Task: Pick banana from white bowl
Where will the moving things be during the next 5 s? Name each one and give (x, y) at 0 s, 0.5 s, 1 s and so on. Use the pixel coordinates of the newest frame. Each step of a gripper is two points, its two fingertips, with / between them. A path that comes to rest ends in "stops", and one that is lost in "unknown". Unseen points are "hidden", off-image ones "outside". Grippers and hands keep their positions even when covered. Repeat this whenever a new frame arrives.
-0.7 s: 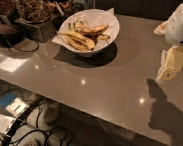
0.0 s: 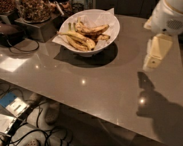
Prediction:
robot gripper with yellow fingers: (146, 70)/(145, 27) (128, 59)/(128, 19) (109, 47)/(111, 10) (97, 35)/(100, 4) (96, 34)/(98, 6) (91, 34)/(95, 12) (87, 32)/(91, 13) (84, 32)/(89, 15) (86, 34)/(90, 19) (86, 36)/(90, 22) (87, 36)/(89, 24)

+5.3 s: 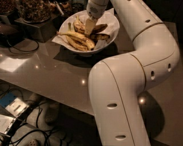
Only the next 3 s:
brown-spotted yellow banana: (89, 28) (90, 24) (96, 19) (98, 23) (107, 25) (109, 28) (121, 33)
robot gripper with yellow fingers: (87, 36)/(89, 25) (88, 32)/(91, 22) (94, 28)/(96, 18) (96, 32)/(99, 21) (104, 35)/(107, 23) (107, 38)/(110, 26) (119, 43)/(122, 30)

